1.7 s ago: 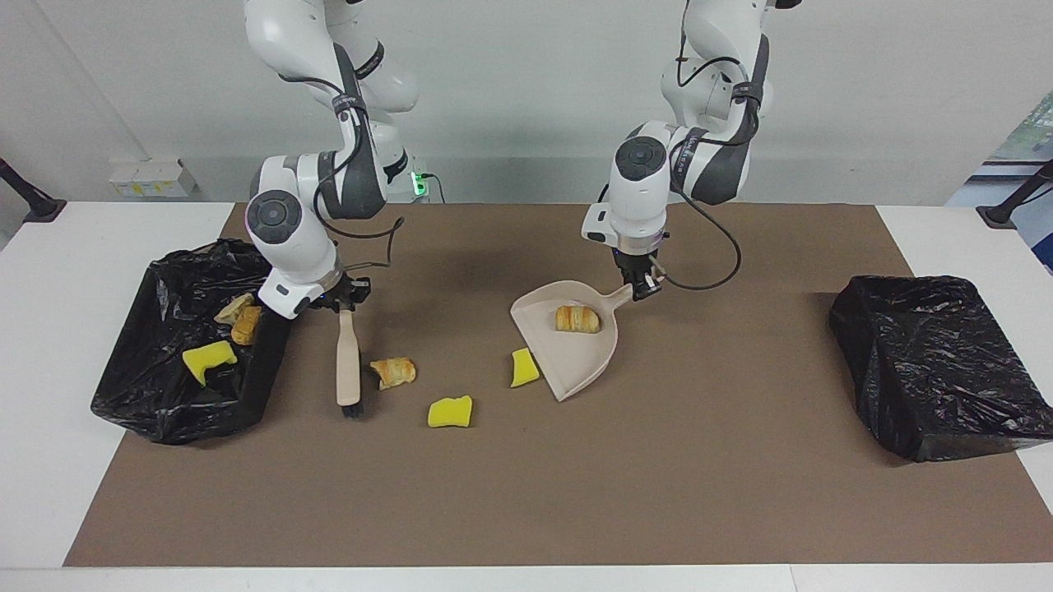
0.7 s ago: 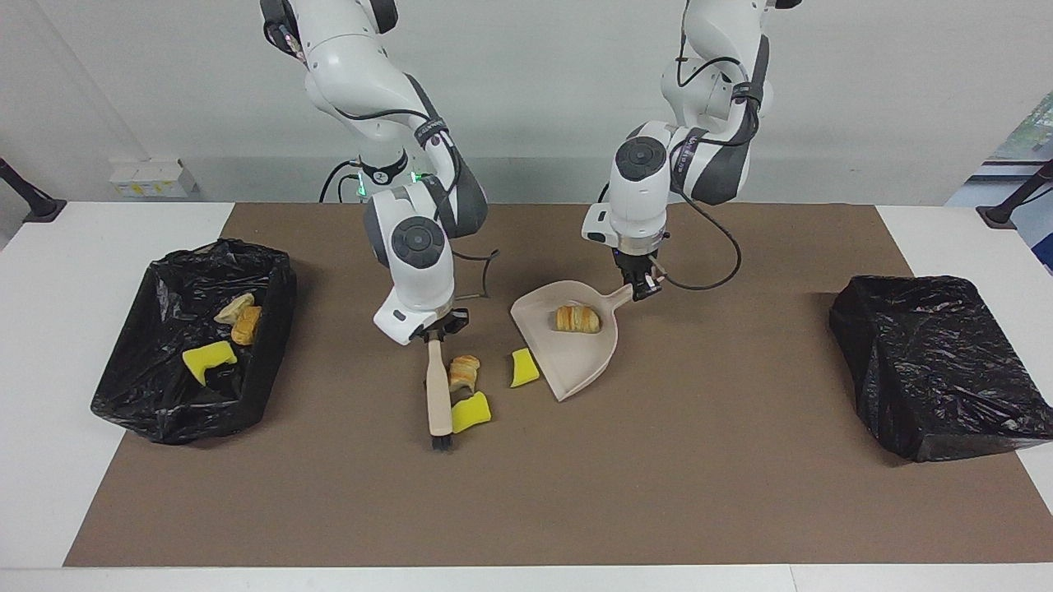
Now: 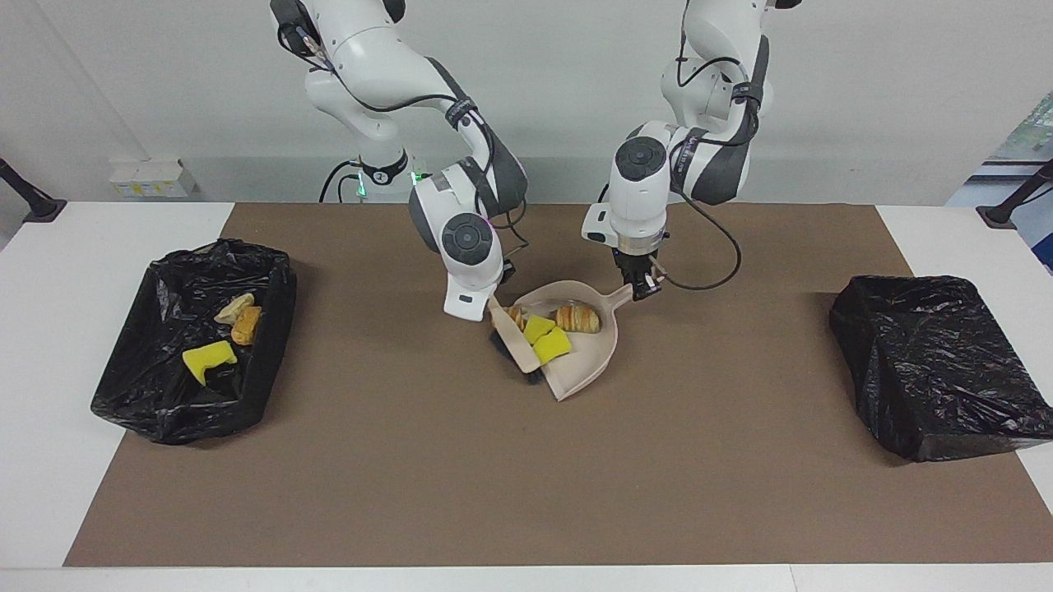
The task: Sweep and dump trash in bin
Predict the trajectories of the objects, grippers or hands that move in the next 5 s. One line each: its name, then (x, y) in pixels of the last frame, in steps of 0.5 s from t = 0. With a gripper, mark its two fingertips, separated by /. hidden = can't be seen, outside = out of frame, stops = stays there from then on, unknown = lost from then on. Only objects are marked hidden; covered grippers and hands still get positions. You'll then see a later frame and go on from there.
beige hand brush: (513, 337) (537, 322) (543, 301) (476, 311) (418, 311) (433, 256) (465, 253) (501, 250) (547, 245) (550, 240) (549, 236)
beige dustpan: (569, 335) (569, 335) (569, 335) (591, 332) (639, 327) (756, 316) (829, 291) (893, 292) (997, 312) (1028, 325) (1049, 310)
striped bread roll: (577, 317) (582, 315) (579, 318) (600, 320) (646, 319) (763, 309) (834, 286) (902, 287) (1007, 305) (989, 323) (941, 331)
golden bread piece: (517, 317) (524, 309) (527, 300) (552, 297) (601, 290) (713, 276) (783, 250) (844, 250) (932, 276) (914, 301) (893, 303)
yellow sponge: (551, 344) (567, 335) (573, 357) (589, 359) (629, 355) (748, 345) (819, 317) (886, 318) (982, 339) (975, 361) (963, 368)
yellow and green sponge: (536, 329) (549, 315) (540, 324) (557, 323) (602, 317) (717, 306) (788, 279) (853, 281) (947, 307) (933, 338) (921, 345)
robot's left gripper: (629, 287)/(637, 298) (629, 288)/(637, 299) (630, 288)/(638, 299) (656, 300)/(662, 313) (728, 300)/(734, 314) (835, 291)/(844, 305) (944, 263)/(955, 277) (1051, 259)/outside outside outside outside
robot's right gripper: (502, 283)/(512, 278) (523, 265)/(534, 260) (511, 251)/(522, 246) (432, 273)/(444, 269) (397, 252)/(409, 250) (420, 208)/(431, 207) (480, 208)/(492, 207) (540, 212)/(550, 212) (538, 206)/(548, 206) (532, 204)/(555, 203) (500, 206)/(543, 201)

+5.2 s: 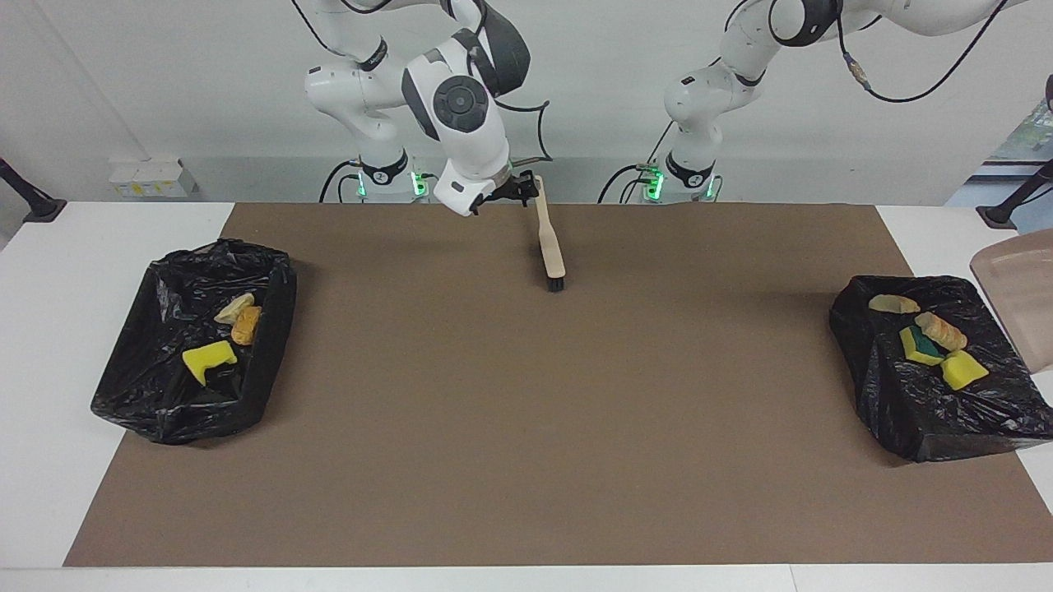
beige dustpan: (1043, 296) (995, 311) (810, 344) (742, 348) (703, 350) (625, 373) (589, 390) (582, 396) stops
robot's left gripper: outside (1039, 263)/(1051, 278) (862, 279)/(878, 290) (724, 283)/(739, 290) (655, 297)/(669, 302) (605, 310)/(621, 313) (565, 327)/(581, 327) (554, 333)/(586, 330) (583, 309)/(629, 308) (682, 292)/(727, 293) (756, 276)/(803, 279)
robot's right gripper: (477, 212)/(522, 204) (391, 238)/(440, 226) (327, 247)/(380, 236) (294, 254)/(349, 246) (228, 239)/(285, 239) (236, 214)/(293, 214) (240, 213)/(296, 216) (238, 206)/(294, 209) (249, 217)/(306, 219) stops

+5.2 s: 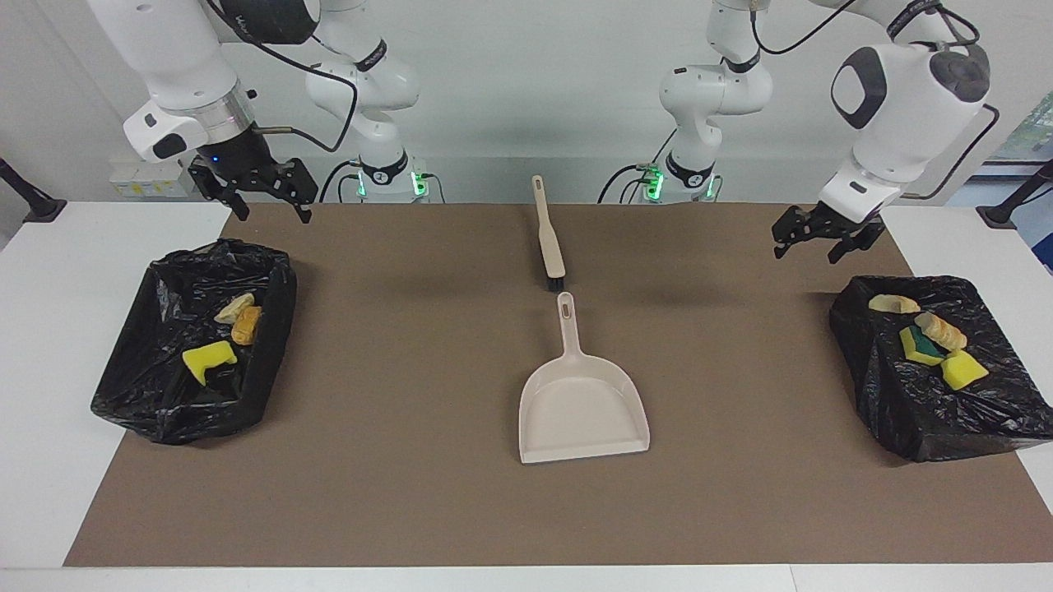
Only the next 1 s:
robot's left gripper: (780, 255)/(830, 259) (823, 210)/(880, 216) (827, 209)/(886, 215)

